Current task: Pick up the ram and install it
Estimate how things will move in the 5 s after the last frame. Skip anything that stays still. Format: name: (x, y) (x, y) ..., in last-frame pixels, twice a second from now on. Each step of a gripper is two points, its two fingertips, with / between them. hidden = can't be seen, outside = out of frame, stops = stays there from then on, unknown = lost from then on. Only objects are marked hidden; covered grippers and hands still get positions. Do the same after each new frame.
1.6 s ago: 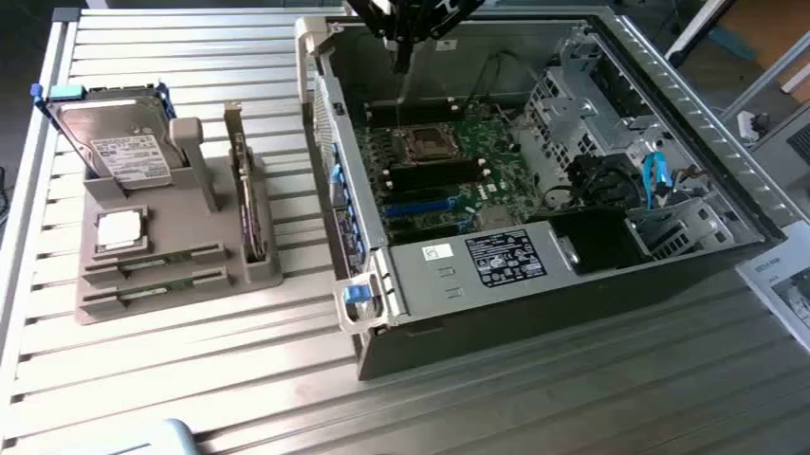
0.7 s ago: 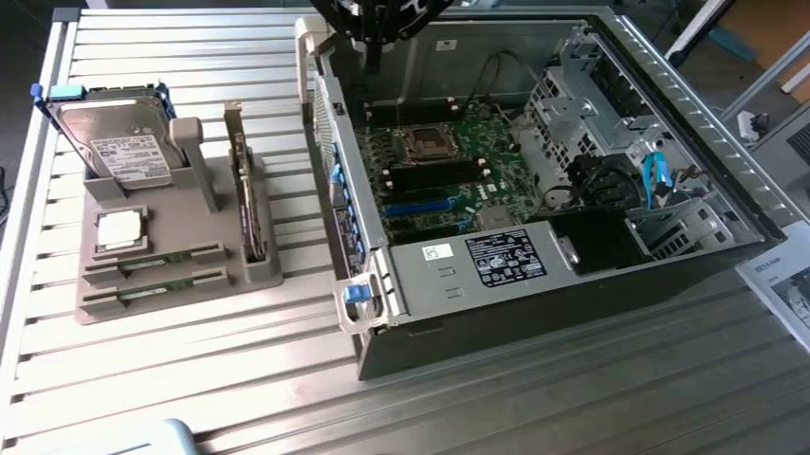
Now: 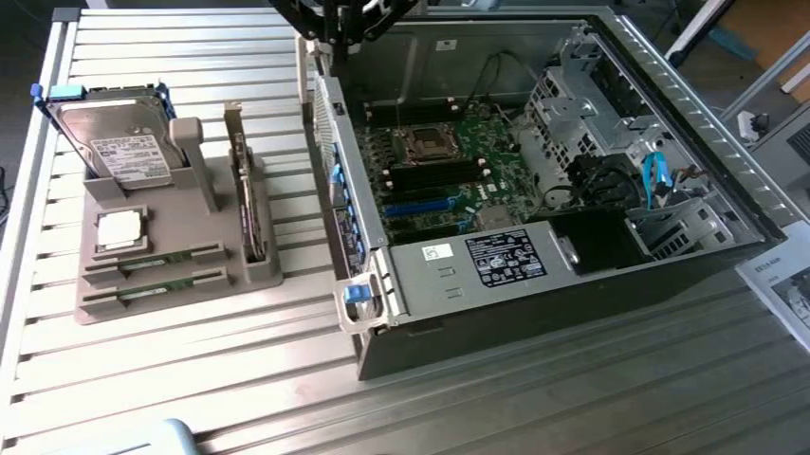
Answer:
black two-finger gripper: (335, 76)/(343, 76) (303, 78)/(311, 78) (268, 81)/(276, 81) (230, 83)/(239, 83) (187, 86)/(196, 86) (157, 88)/(166, 87) (147, 89)/(156, 88) (137, 90)/(146, 88) (135, 97)/(144, 96) (135, 107)/(143, 106) (133, 120)/(142, 119)

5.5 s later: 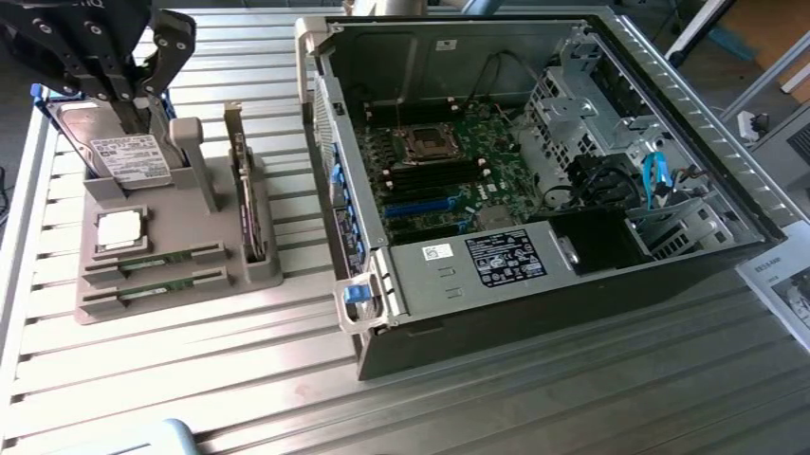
black two-finger gripper: (132, 134)/(140, 133) (131, 147)/(140, 145) (130, 159)/(139, 158) (130, 172)/(138, 171) (129, 179)/(138, 178) stops

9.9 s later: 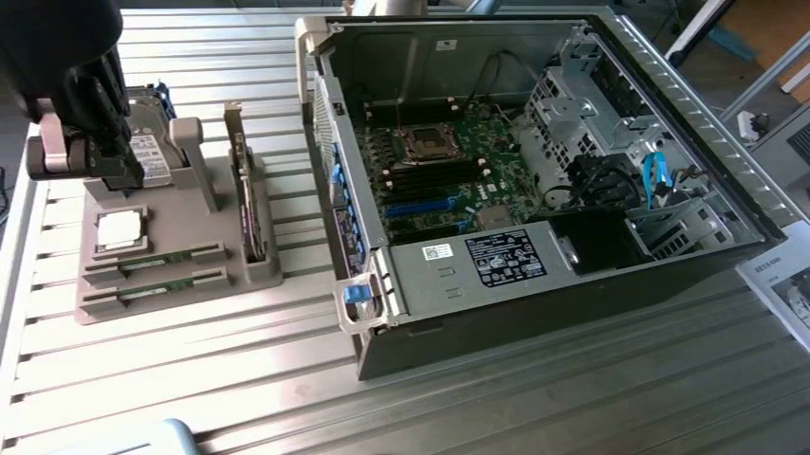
black two-finger gripper: (125, 187)/(127, 181) (125, 188)/(127, 179) (124, 194)/(127, 173) (125, 198)/(129, 172) (131, 206)/(134, 179) (134, 211)/(138, 184) (136, 214)/(140, 188) (138, 216)/(142, 191) (141, 220)/(144, 194) (143, 223)/(145, 197) (146, 226)/(147, 200)

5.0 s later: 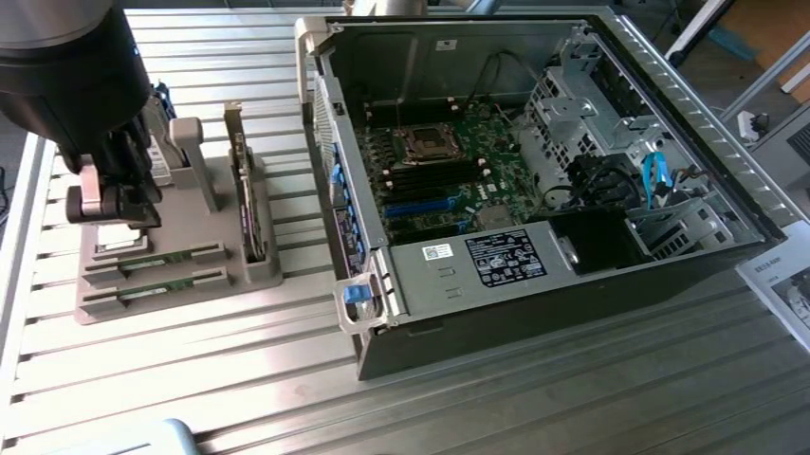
black two-finger gripper: (146, 226)/(147, 200) (149, 230)/(150, 204) (151, 234)/(152, 209) (154, 238)/(154, 213) (157, 243)/(157, 217) (160, 248)/(159, 223) (163, 253)/(161, 227) (166, 258)/(165, 233) (169, 262)/(167, 237) (171, 267)/(170, 242) (173, 272)/(172, 246)

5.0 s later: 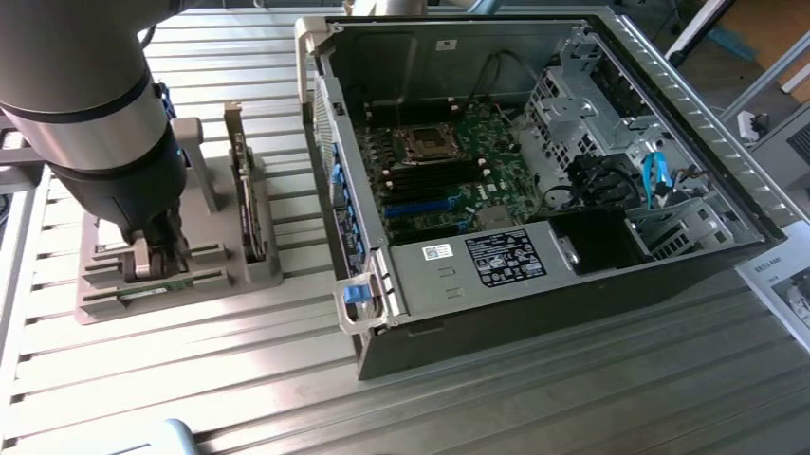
black two-finger gripper: (173, 272)/(172, 246) (171, 278)/(169, 252) (168, 283)/(167, 258) (165, 287)/(164, 263) (162, 290)/(161, 266) stops

